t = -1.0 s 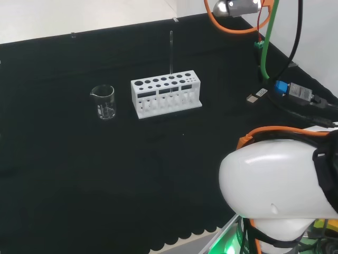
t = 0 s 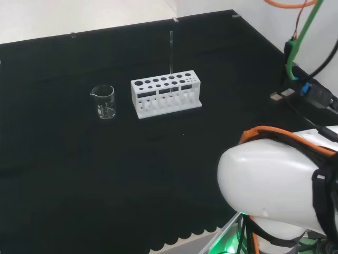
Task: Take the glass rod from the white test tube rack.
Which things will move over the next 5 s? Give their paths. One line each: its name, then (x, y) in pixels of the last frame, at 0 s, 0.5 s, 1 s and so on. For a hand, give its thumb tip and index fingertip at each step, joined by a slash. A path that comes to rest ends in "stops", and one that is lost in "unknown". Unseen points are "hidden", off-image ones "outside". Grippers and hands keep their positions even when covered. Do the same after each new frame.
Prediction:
five-fingered robot hand: outside outside outside outside outside outside outside outside (154, 4)/(157, 0) (155, 9)/(159, 0) (161, 12)/(164, 0)

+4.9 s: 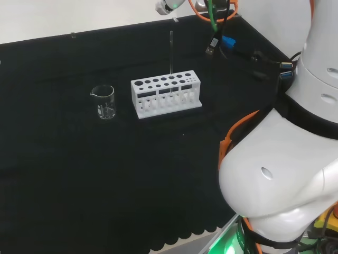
clear glass rod: (171, 65) (171, 65) (171, 65) (171, 65) (171, 65) (171, 65) (171, 65) (171, 65) (172, 62) (173, 60) (174, 55)
five-fingered robot hand: (161, 10)/(163, 0) (164, 20)/(166, 1) (165, 23)/(167, 5) (166, 26)/(168, 10) (165, 32)/(167, 19) (164, 37)/(164, 27) (165, 40)/(164, 31) (169, 41)/(165, 35) (171, 40)/(168, 33) (172, 38)/(170, 31) (174, 33)/(172, 26)

